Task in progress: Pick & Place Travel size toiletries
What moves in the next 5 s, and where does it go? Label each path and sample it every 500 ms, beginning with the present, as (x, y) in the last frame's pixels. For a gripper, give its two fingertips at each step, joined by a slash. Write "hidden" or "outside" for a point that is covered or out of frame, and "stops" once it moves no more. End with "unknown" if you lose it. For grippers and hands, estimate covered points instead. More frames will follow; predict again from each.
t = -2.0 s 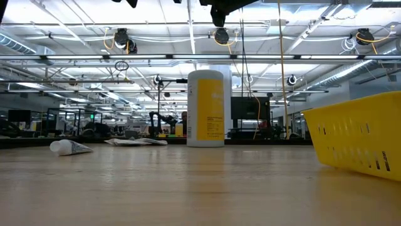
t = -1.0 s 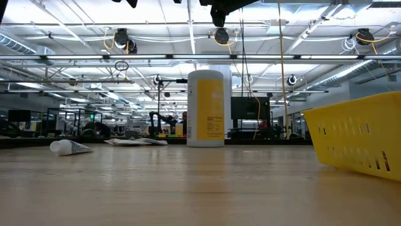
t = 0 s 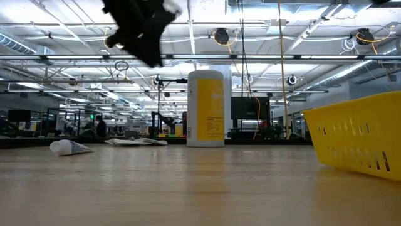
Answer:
round black item in clear wrapper: (127, 143) (127, 143) (127, 143) (127, 143) (129, 143) (132, 141) (133, 135) (140, 100) (157, 71) (172, 47) (180, 43)
white-rimmed disc in clear wrapper: (150, 142) (150, 142) (150, 142) (150, 142) (151, 142) (152, 141) (163, 143) stops
robot's left gripper: (157, 68)/(164, 66) (120, 109)/(128, 110) (113, 126)/(121, 126) (116, 131)/(124, 130) (115, 143)/(123, 143) (122, 145)/(123, 145) (127, 130)/(127, 130) (138, 94)/(138, 94) (154, 55)/(154, 55) (167, 34)/(167, 34) (171, 28)/(171, 28)
robot's right gripper: outside (319, 57)/(313, 58) (287, 95)/(283, 95) (279, 110)/(276, 109) (276, 108)/(273, 107) (273, 108)/(270, 107) (273, 108)/(270, 107) (259, 96)/(257, 96) (231, 74)/(230, 75) (208, 49)/(209, 53) (200, 40)/(204, 50)

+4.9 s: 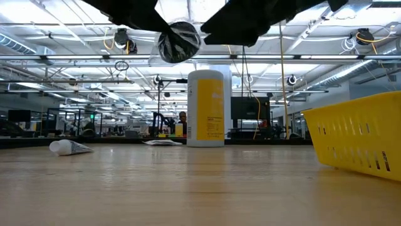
round black item in clear wrapper: (178, 43) (187, 39) (192, 37) (203, 41) (223, 48) hidden hidden hidden hidden hidden hidden
robot's left gripper: (170, 28)/(170, 28) (174, 23)/(174, 23) (182, 24)/(182, 24) (184, 22)/(186, 22) (170, 4)/(177, 3) (170, 5)/(177, 3) stops
robot's right gripper: (202, 43)/(205, 52) (196, 34)/(201, 44) (196, 35)/(198, 40) (198, 41)/(198, 41) (217, 49)/(217, 49) (315, 44)/(315, 44) outside outside outside outside outside

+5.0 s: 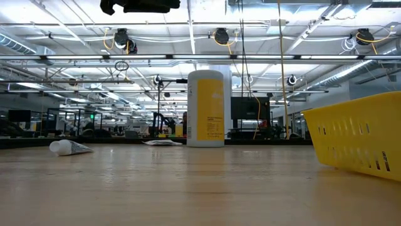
robot's left gripper: (171, 8)/(179, 4) (171, 10)/(179, 6) (172, 14)/(180, 10) (172, 14)/(180, 11) (174, 16)/(182, 13) (169, 33)/(177, 31) (171, 95)/(176, 97) (156, 119)/(160, 120) (149, 121)/(158, 123) (151, 135)/(159, 139) (151, 142)/(159, 147)
robot's right gripper: outside outside outside outside outside outside outside (377, 28)/(371, 31) (366, 32)/(360, 35) stops

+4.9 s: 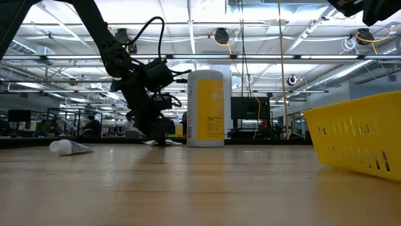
white-rimmed disc in clear wrapper: (163, 143) (158, 142) (172, 106) (185, 70) (203, 29) (224, 22) (242, 27) (258, 20) (273, 17) (275, 20) (291, 21)
robot's left gripper: (152, 142)/(160, 148) (151, 147)/(151, 147) (151, 128)/(151, 128) (160, 72)/(160, 72) (175, 15)/(175, 15) (198, 14)/(198, 14) (214, 17)/(214, 17) (227, 1)/(227, 1) outside (240, 7)/(241, 6) (236, 17)/(239, 9)
robot's right gripper: (367, 34)/(361, 36) (367, 34)/(361, 36) (366, 33)/(361, 35) (361, 22)/(355, 24) (319, 15)/(315, 16) (301, 18)/(296, 19) (293, 22)/(283, 22) (283, 21)/(274, 22) (286, 17)/(276, 19) (282, 19)/(280, 19) (288, 27)/(288, 27)

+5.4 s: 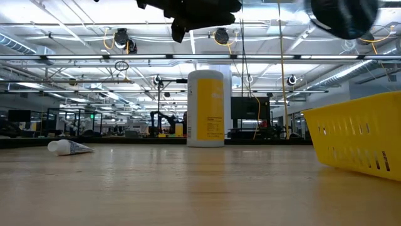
robot's left gripper: (235, 18)/(239, 8) (235, 22)/(239, 12) (235, 22)/(240, 11) (235, 22)/(240, 11) (235, 22)/(240, 11) (235, 22)/(240, 11) (202, 60)/(209, 51) (110, 94)/(120, 90) (63, 111)/(77, 108) (53, 130)/(67, 128) (54, 142)/(70, 140)
robot's right gripper: (345, 4)/(345, 4) outside outside outside outside outside outside outside outside/(369, 52) stops

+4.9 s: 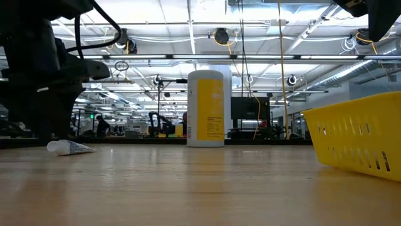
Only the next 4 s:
small white toothpaste tube: (70, 148) (70, 148) (65, 148) (99, 126) (190, 39) (214, 5) (221, 2) (230, 10) (233, 15)
robot's left gripper: (52, 142)/(67, 140) (55, 159)/(76, 158) (48, 164)/(57, 165) (79, 141)/(84, 141) (189, 53)/(192, 48) (217, 8)/(219, 0) (222, 9)/(224, 2) (226, 20)/(228, 12) (225, 22)/(227, 12)
robot's right gripper: outside/(369, 52) outside/(369, 53) (390, 75)/(362, 78) (363, 80)/(342, 81) (340, 78)/(324, 77) (276, 42)/(271, 38) (255, 17)/(251, 11) (252, 12)/(247, 5) (253, 15)/(252, 15)

